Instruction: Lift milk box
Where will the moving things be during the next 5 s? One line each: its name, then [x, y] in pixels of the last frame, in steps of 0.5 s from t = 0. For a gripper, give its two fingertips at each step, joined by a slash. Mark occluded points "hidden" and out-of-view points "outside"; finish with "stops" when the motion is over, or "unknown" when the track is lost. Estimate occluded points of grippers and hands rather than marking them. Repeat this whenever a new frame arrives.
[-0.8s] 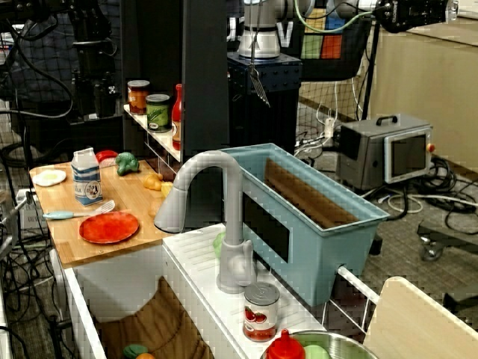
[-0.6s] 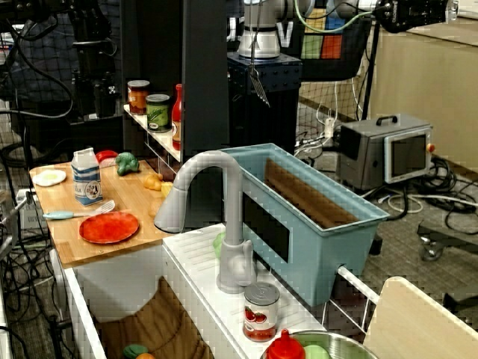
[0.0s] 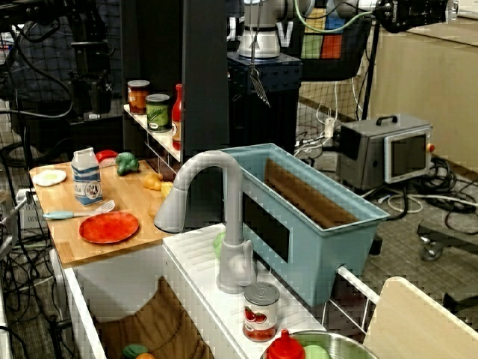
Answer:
black robot gripper: [101, 114]/[82, 111] [89, 106]/[70, 103] [84, 122]/[65, 119] [82, 133]/[64, 130] [87, 138]/[68, 135] [90, 141]/[72, 137] [89, 148]/[71, 144] [88, 154]/[70, 150] [87, 161]/[69, 156] [87, 170]/[67, 164] [88, 173]/[68, 167]

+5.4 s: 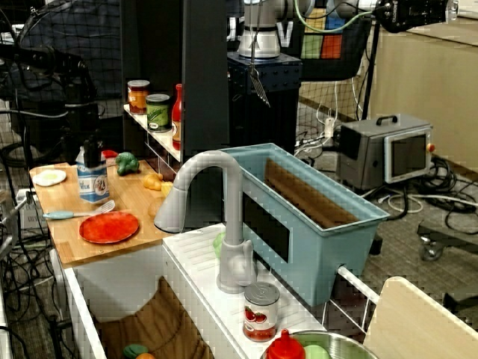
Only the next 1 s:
blue and white milk carton: [93, 175] [99, 149] [110, 119]
black robot gripper: [92, 168]/[72, 163] [97, 141]/[78, 139] [106, 106]/[86, 106]

